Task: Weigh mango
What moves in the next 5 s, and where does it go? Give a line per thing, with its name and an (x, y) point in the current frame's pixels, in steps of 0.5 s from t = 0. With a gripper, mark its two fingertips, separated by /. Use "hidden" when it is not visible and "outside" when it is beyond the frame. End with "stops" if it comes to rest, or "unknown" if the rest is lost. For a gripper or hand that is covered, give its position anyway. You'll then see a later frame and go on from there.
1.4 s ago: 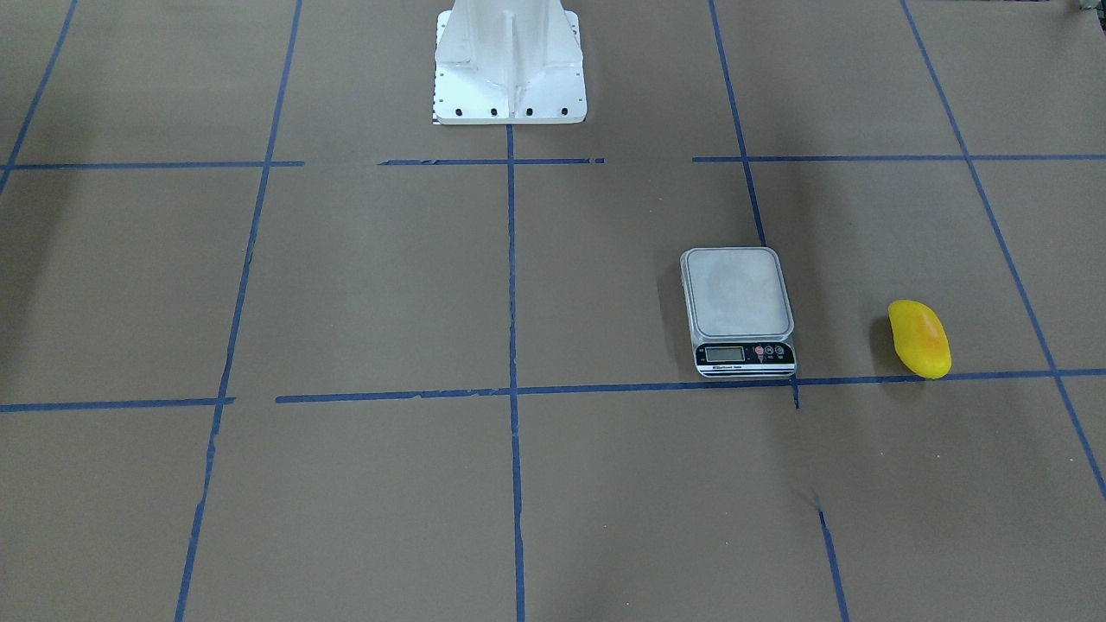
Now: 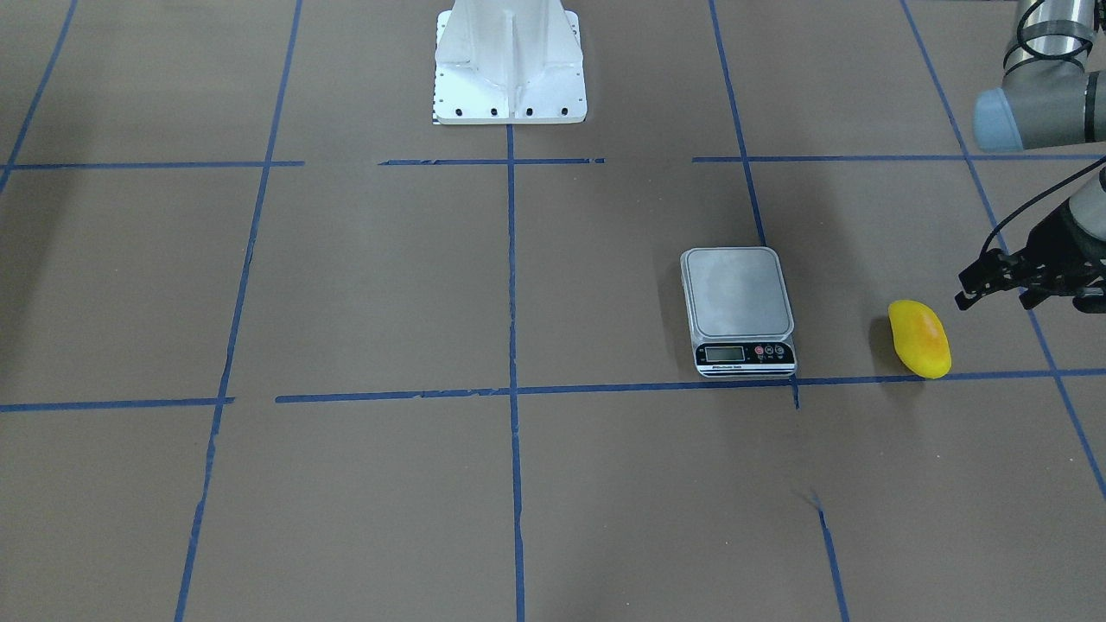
yellow mango: (919, 339) (919, 339) (921, 340) (922, 341) (904, 336) (864, 322) (824, 308) (794, 299) (778, 296) (761, 294) (752, 292)
black robot gripper: (963, 306)/(1026, 306) (912, 328)/(976, 330) (904, 333)/(964, 334) (901, 335)/(956, 336) (880, 331)/(934, 331) (839, 317)/(893, 317) (798, 303)/(852, 303) (779, 296)/(835, 296) (786, 297)/(846, 297) (793, 298)/(858, 298) (797, 299)/(864, 299)

